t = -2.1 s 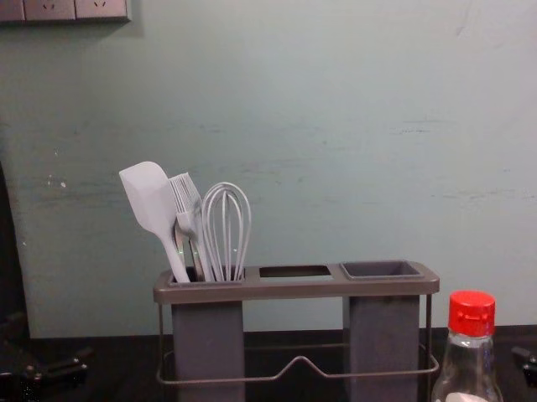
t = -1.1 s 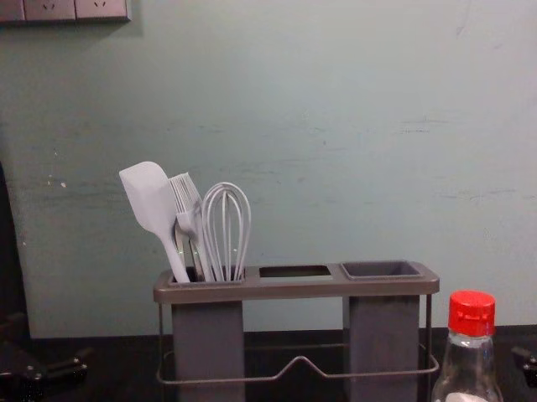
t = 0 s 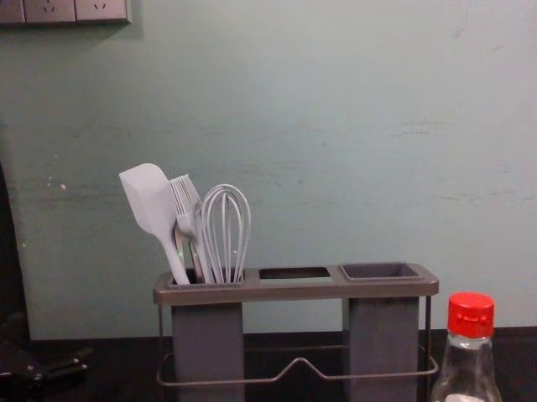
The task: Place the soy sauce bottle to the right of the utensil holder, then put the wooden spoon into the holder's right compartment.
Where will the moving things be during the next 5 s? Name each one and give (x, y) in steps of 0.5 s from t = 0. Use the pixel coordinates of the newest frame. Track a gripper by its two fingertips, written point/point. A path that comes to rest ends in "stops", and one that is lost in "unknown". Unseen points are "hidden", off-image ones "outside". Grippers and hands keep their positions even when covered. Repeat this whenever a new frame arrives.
soy sauce bottle with red cap: (468, 355) (468, 355) (468, 355) (468, 355) (482, 347) (493, 341) (499, 338) (505, 335) (489, 332) (486, 334) (486, 338)
robot's right gripper: outside (520, 358)/outside (441, 340)/(497, 301) (426, 330)/(471, 301) (446, 319)/(468, 305) (494, 280)/(516, 267) (509, 274)/(532, 264) (487, 277)/(509, 268) (469, 275)/(490, 266) (465, 276)/(486, 266) (462, 265)/(507, 247)

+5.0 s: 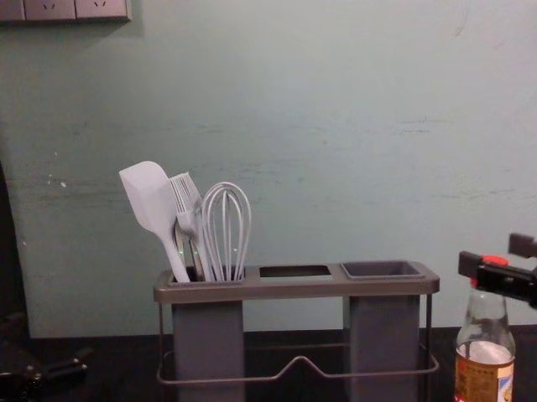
robot's right gripper: (462, 265)/(507, 247) (489, 275)/outside (467, 393)/(492, 321) outside/(433, 394) outside outside outside outside outside outside outside

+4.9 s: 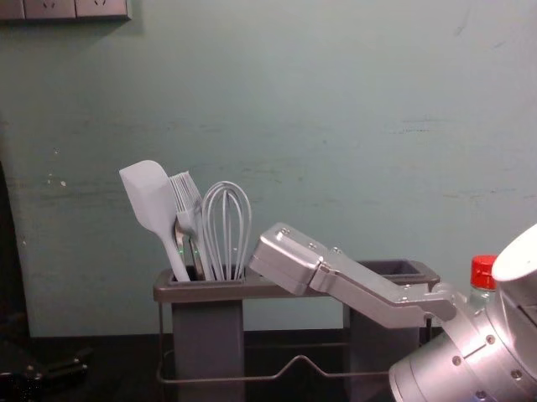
wooden spoon: hidden hidden hidden hidden (347, 346) (409, 279) (428, 233) (422, 202) (408, 166) (381, 141) (366, 134)
robot's right gripper: outside outside outside outside (278, 355)/(312, 311) (328, 233)/(369, 213) (357, 163)/(401, 158) (359, 131)/(406, 129) (355, 95)/(403, 96) (336, 69)/(383, 75) (324, 61)/(372, 68)

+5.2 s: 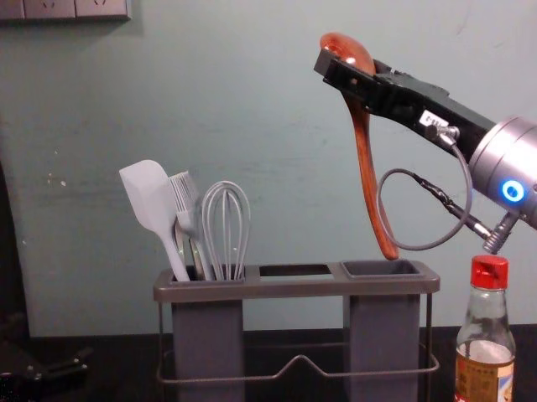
wooden spoon: (362, 132) (351, 135) (343, 154) (344, 173) (349, 195) (356, 219) (362, 239) (367, 259) (365, 274) (360, 276) (360, 276)
robot's right gripper: (322, 62)/(369, 69) (312, 67)/(360, 74) (303, 88)/(351, 92) (305, 104)/(353, 107) (309, 126)/(357, 127) (319, 149)/(366, 150) (322, 173)/(369, 173) (328, 185)/(378, 185) (334, 175)/(392, 178) (365, 189)/(426, 185) (421, 200)/(483, 191)

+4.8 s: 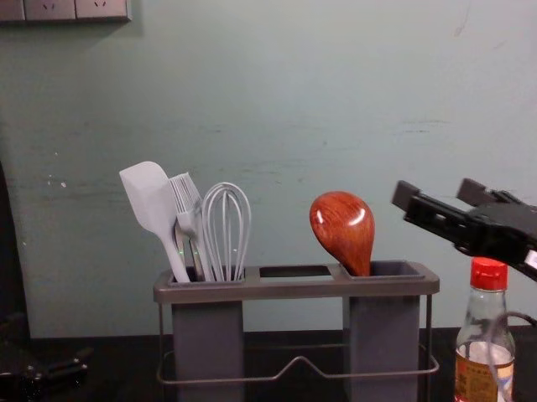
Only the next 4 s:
robot's right gripper: (398, 194)/(460, 188) (442, 245)/(504, 224) (490, 327)/outside outside outside (513, 330)/outside stops

